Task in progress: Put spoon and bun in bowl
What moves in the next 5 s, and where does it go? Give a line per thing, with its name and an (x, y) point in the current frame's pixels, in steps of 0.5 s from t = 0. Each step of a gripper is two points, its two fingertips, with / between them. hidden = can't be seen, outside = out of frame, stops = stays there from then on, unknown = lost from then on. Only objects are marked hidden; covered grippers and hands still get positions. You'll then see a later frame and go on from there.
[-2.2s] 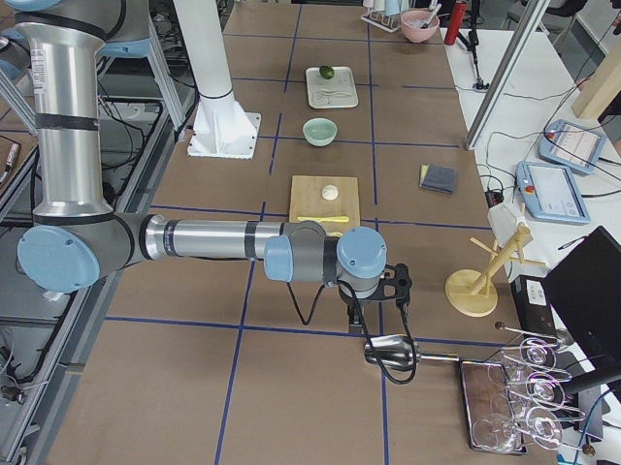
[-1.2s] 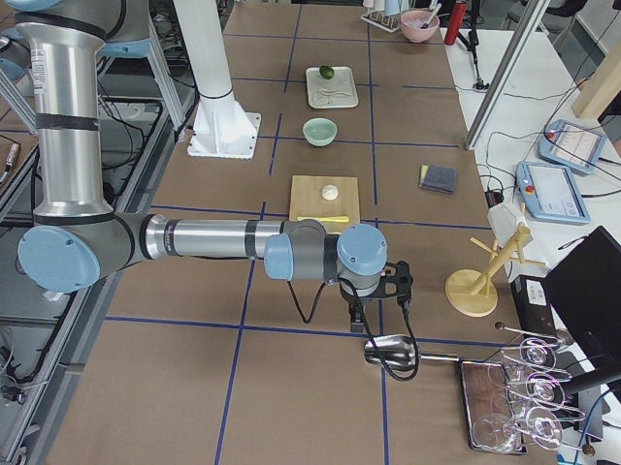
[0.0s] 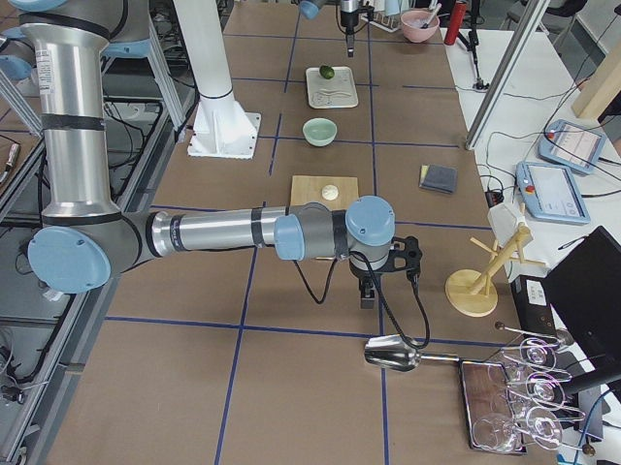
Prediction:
white spoon: (334, 93) (334, 93) (334, 93) (334, 93) (334, 93) (334, 93) (335, 90) (337, 85) (342, 87) (348, 90) (347, 92)
robot's left gripper: (347, 51)/(347, 59) (340, 76)/(342, 85) (338, 86)/(339, 94) (335, 91)/(336, 98) (334, 94)/(335, 99) (334, 95)/(334, 97) (335, 91)/(335, 93) (337, 86)/(338, 88) (346, 89)/(348, 91) (348, 96)/(350, 97) (346, 100)/(348, 101)
robot's right gripper: (365, 266)/(366, 300) (366, 251)/(365, 285) (367, 240)/(365, 273) (366, 237)/(365, 269) (366, 237)/(365, 269) (366, 237)/(365, 269) (365, 234)/(364, 265) (366, 213)/(363, 242) (355, 197)/(352, 222) (339, 183)/(336, 205) (327, 180)/(325, 201)

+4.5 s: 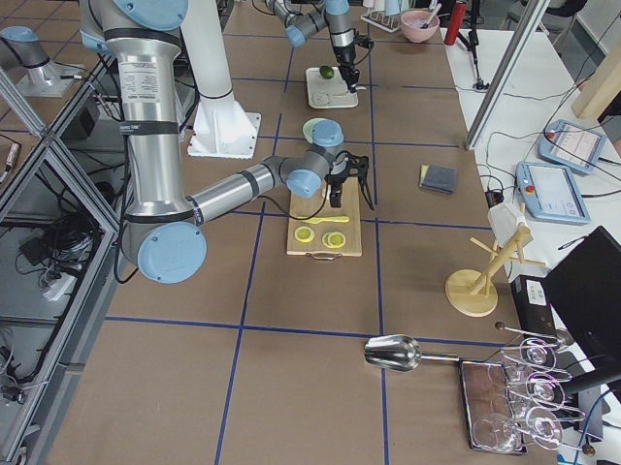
white spoon: (348, 90) (347, 92) (346, 95) hidden hidden hidden hidden hidden hidden hidden (328, 127)
white round bun: (330, 192) (330, 192) (330, 192) (331, 190) (334, 188) (336, 185) (339, 181) (342, 176) (335, 159) (327, 141) (321, 133)
robot's left gripper: (348, 96)/(350, 97) (346, 100)/(348, 101) (345, 102)/(347, 103) (345, 102)/(347, 103) (345, 103)/(347, 104) (337, 113)/(339, 114) (328, 122)/(330, 123) (328, 115)/(334, 119) (342, 85)/(348, 93) (354, 64)/(357, 74) (360, 52)/(362, 63)
robot's right gripper: (339, 183)/(336, 205) (327, 180)/(325, 201) (330, 175)/(328, 194) (331, 182)/(329, 199) (331, 188)/(330, 195) (335, 185)/(334, 188) (340, 180)/(340, 183) (342, 175)/(342, 178) (341, 153)/(341, 155) (329, 128)/(329, 131) (326, 120)/(326, 122)

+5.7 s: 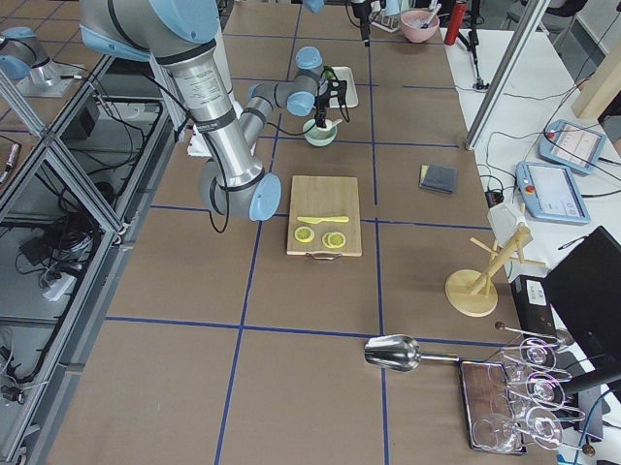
robot's left gripper: (366, 35)/(365, 46) (372, 18)/(369, 30) (370, 10)/(366, 21) outside/(359, 8) outside/(351, 4) outside/(348, 5) outside/(347, 6) outside/(344, 6) stops
robot's right gripper: (326, 108)/(323, 127) (323, 106)/(319, 125) (326, 112)/(323, 131) (345, 137)/(345, 156) (360, 177)/(364, 200) (365, 245)/(373, 275) (345, 303)/(351, 338) (344, 306)/(349, 341) (350, 301)/(352, 337) stops

